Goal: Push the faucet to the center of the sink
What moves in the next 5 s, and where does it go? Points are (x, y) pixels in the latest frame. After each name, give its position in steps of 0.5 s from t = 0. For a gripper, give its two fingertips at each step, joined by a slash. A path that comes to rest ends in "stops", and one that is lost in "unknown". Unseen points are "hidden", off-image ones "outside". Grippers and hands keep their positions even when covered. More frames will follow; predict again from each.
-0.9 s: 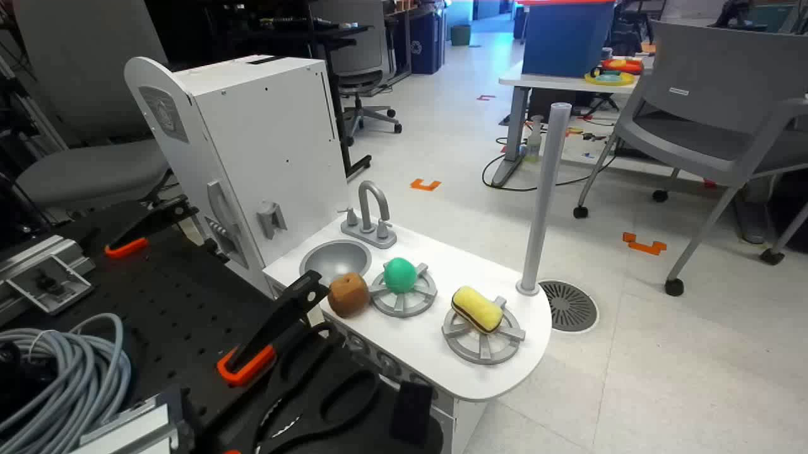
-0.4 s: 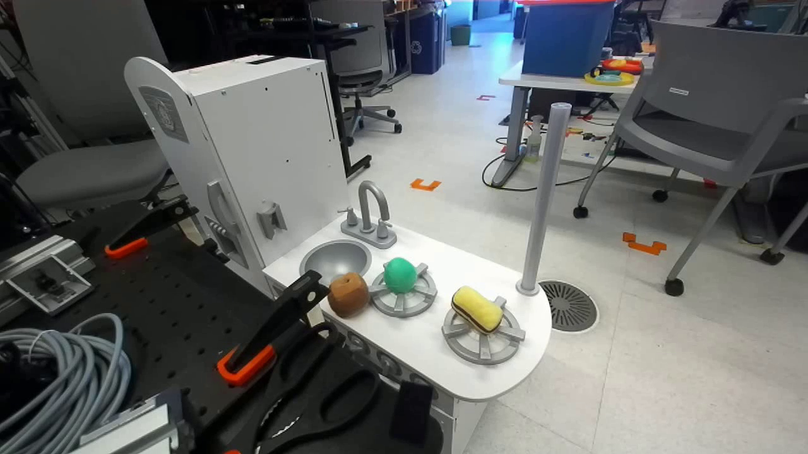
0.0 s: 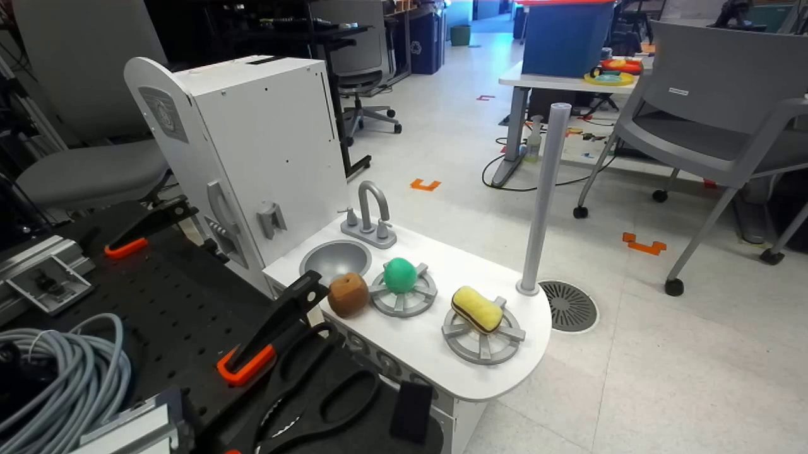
gripper: outside (335, 25)/(274, 60) (375, 145)/(332, 139) (405, 179)/(367, 173) (405, 198)/(369, 196) (405, 209)/(366, 215) (401, 207)/(365, 216) (392, 208)/(358, 221) (376, 224)/(340, 238) (359, 232)/(322, 244) (330, 242)/(288, 250)

